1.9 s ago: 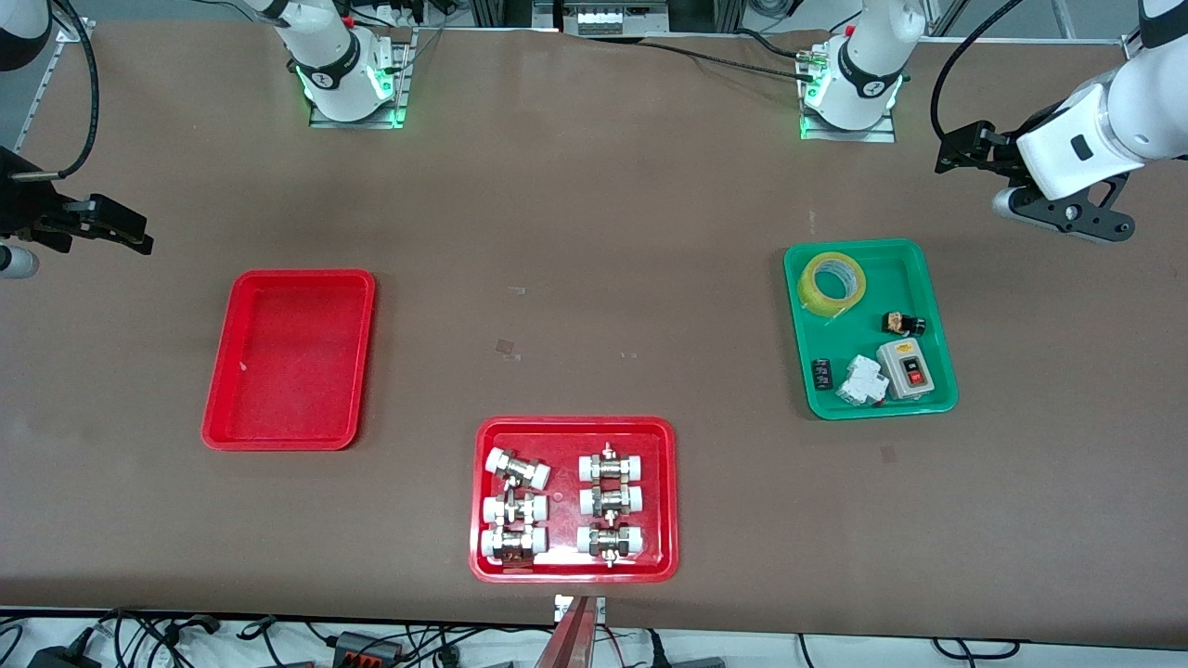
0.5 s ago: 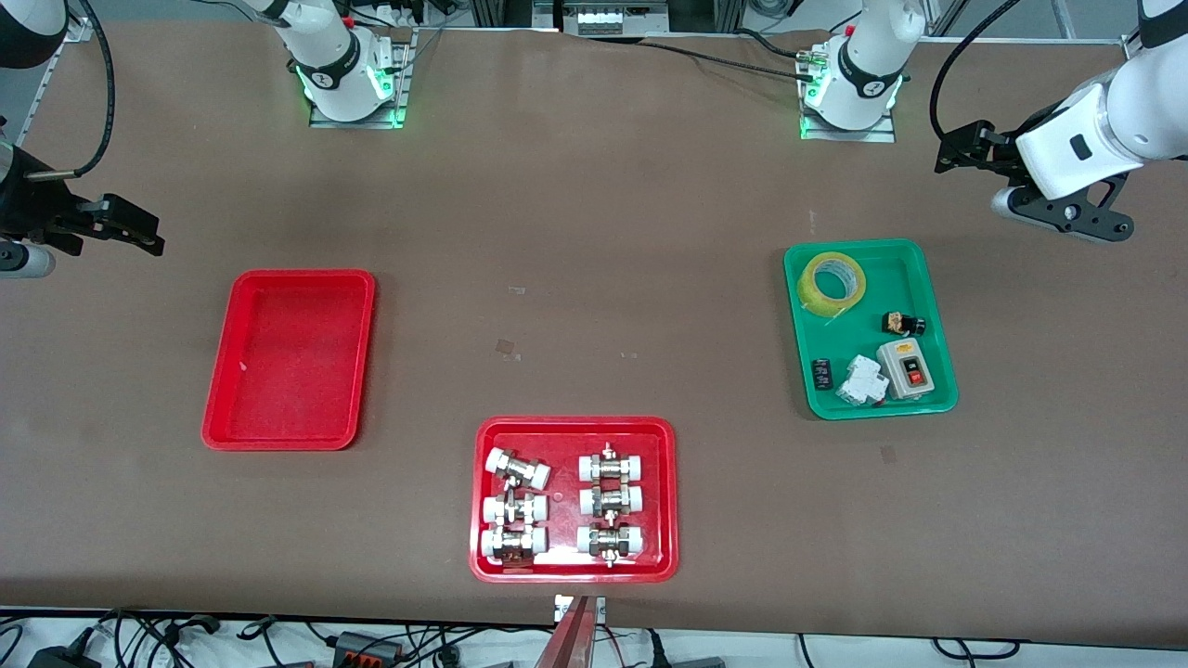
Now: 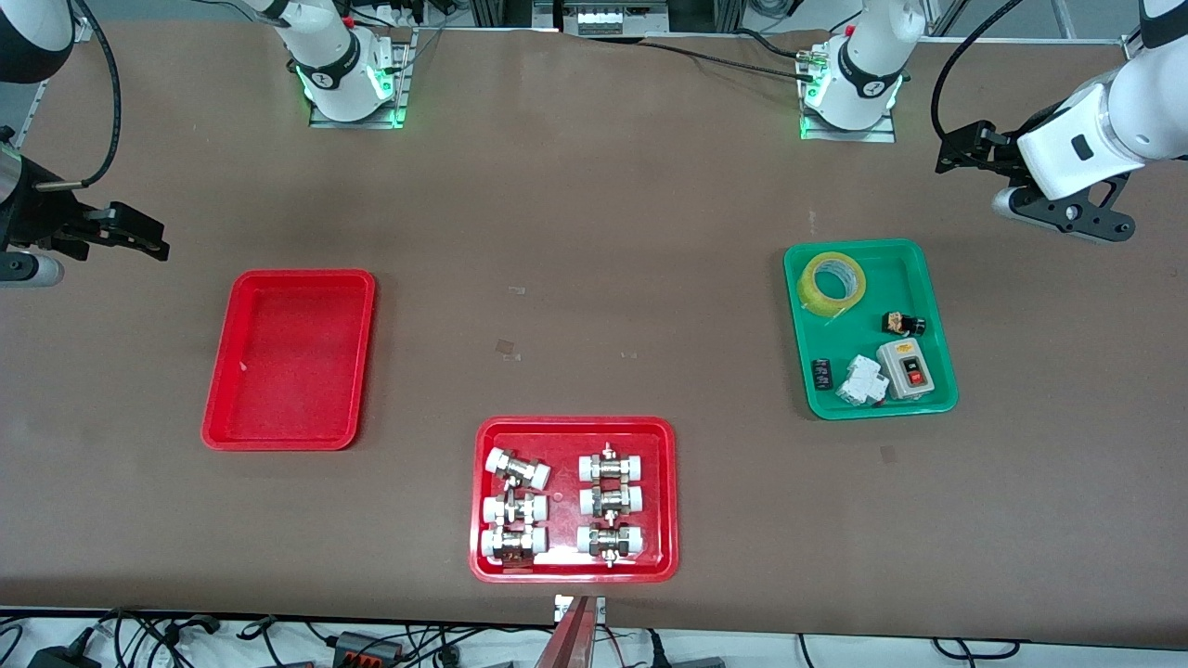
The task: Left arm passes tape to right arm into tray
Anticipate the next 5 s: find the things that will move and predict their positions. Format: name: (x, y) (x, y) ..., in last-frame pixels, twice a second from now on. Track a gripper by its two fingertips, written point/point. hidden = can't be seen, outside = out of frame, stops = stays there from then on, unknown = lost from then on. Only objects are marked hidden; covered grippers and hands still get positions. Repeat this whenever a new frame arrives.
yellow tape roll: (832, 284) (832, 284) (832, 284) (832, 284) (831, 283) (829, 282) (827, 281) (831, 279) (856, 293) (782, 278) (668, 272)
robot's left gripper: (940, 166)/(1006, 185) (966, 187)/(1030, 211) (926, 273)/(982, 290) (872, 272)/(921, 275) (855, 272)/(900, 273) (845, 276)/(884, 277) (839, 276)/(860, 276) (848, 277)/(859, 277) (884, 289)/(897, 289) (789, 273)/(801, 277) (694, 266)/(706, 268)
robot's right gripper: (89, 254)/(163, 254) (91, 259)/(165, 259) (94, 267)/(167, 268) (96, 269)/(167, 270) (95, 270)/(167, 271) (90, 269)/(162, 270) (87, 266)/(160, 267) (92, 269)/(164, 270) (102, 270)/(174, 270) (219, 286)/(286, 275) (343, 289)/(393, 267)

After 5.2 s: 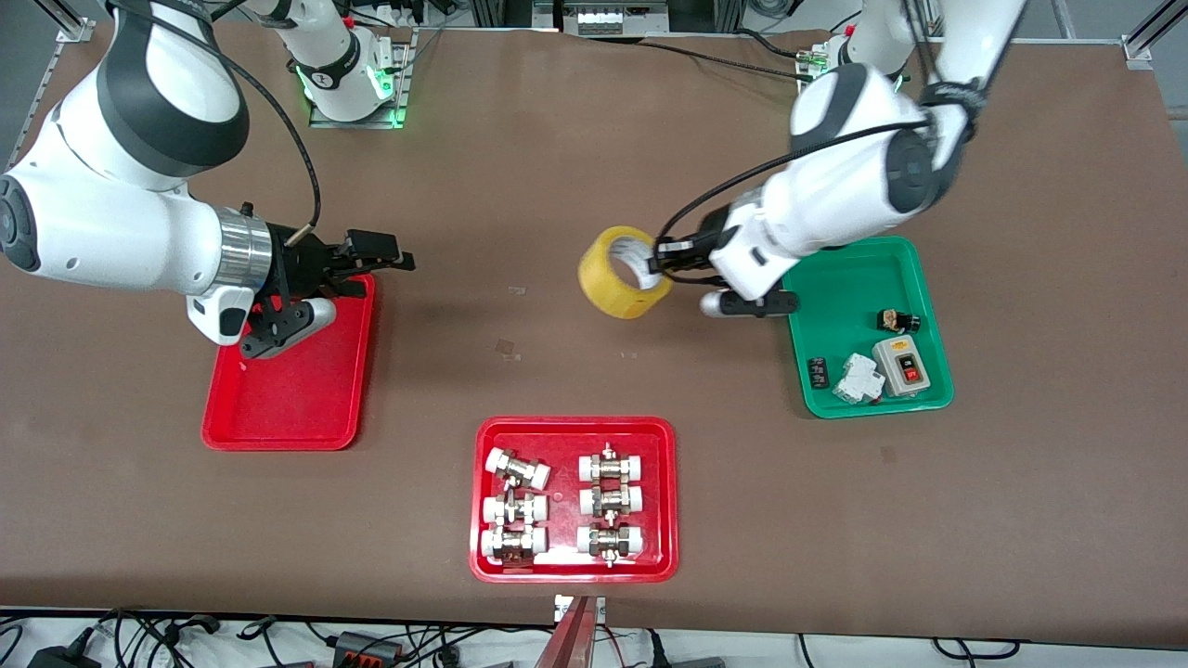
yellow tape roll: (624, 273) (564, 306) (555, 310) (548, 311) (549, 314) (550, 316) (550, 316) (551, 317) (549, 319) (546, 321) (443, 368)
robot's left gripper: (649, 267)/(661, 268) (583, 296)/(594, 293) (577, 299)/(587, 296) (566, 303)/(576, 300) (567, 304)/(577, 301) (568, 304)/(578, 301) (569, 305)/(579, 302) (569, 306)/(579, 303) (566, 309)/(586, 304) (608, 305)/(653, 291) (783, 283)/(836, 264)
robot's right gripper: (366, 289)/(410, 263) (422, 311)/(448, 280) (465, 327)/(488, 293) (502, 325)/(526, 287) (515, 328)/(541, 290) (522, 329)/(544, 295) (527, 326)/(544, 300) (528, 326)/(543, 303) (527, 328)/(542, 305) (525, 330)/(539, 307) (424, 374)/(441, 357)

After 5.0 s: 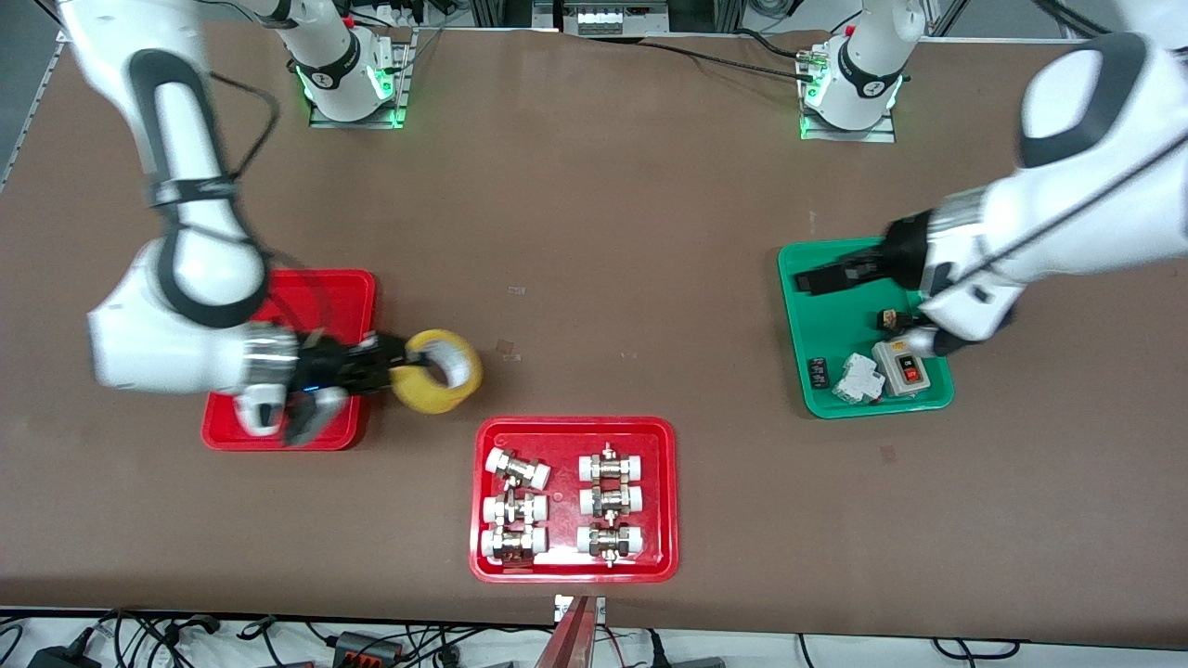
yellow tape roll: (436, 371) (291, 362) stops
robot's left gripper: (796, 282)/(849, 262) (920, 242)/(989, 235) (935, 213)/(1011, 217) (965, 203)/(1040, 210) (964, 210)/(1038, 216) (976, 216)/(1052, 221) (965, 214)/(1041, 221) (961, 212)/(1036, 219) stops
robot's right gripper: (410, 377)/(426, 361) (272, 361)/(279, 358) (279, 345)/(285, 341) (274, 359)/(296, 346) (230, 381)/(270, 356) (164, 379)/(218, 360) (132, 313)/(197, 316) (74, 332)/(147, 337) (36, 324)/(112, 330) (61, 291)/(136, 296) (79, 238)/(152, 241)

